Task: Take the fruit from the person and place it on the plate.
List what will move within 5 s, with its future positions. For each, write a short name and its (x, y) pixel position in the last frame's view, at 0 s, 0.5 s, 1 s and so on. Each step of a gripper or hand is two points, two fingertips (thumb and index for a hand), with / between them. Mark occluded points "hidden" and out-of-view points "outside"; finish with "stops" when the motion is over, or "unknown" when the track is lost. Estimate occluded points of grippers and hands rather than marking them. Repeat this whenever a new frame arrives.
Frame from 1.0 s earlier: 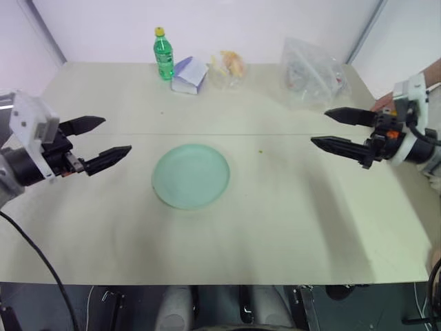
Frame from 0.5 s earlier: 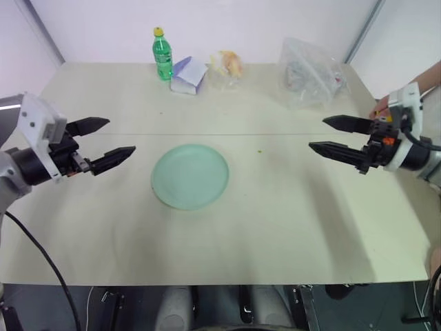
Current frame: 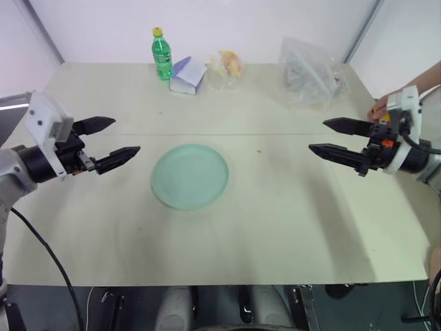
yellow banana: (387, 120) hidden (209, 48) (211, 53) (216, 53) (214, 53) (207, 62) (194, 111) (187, 173) (182, 165) (212, 156)
light green plate: (190, 177) (190, 177) (190, 177) (191, 176) (194, 176) (194, 176) (193, 176) (191, 176) (199, 172) stops
left gripper: (116, 120)/(141, 147) (118, 117)/(143, 144) (121, 111)/(147, 139) (154, 89)/(174, 98) (189, 68)/(206, 66) (203, 54)/(227, 48) (216, 71)/(229, 62) (204, 122)/(212, 120) (195, 182)/(203, 181) (191, 171)/(198, 168) (187, 168)/(203, 168)
right gripper: (322, 122)/(308, 146) (324, 122)/(309, 146) (324, 122)/(309, 144) (321, 97)/(304, 120) (323, 81)/(304, 105) (325, 83)/(304, 107) (324, 88)/(303, 111) (308, 112)/(287, 137) (280, 149)/(263, 175) (279, 146)/(262, 172) (278, 143)/(261, 170)
human hand: (376, 118)/(368, 119) (347, 94)/(335, 90) (228, 21)/(205, 25) (189, 2)/(181, 20) (195, 1)/(186, 18) (197, 1)/(185, 17) (241, 27)/(219, 34) (381, 122)/(368, 120) (376, 137)/(362, 134) stops

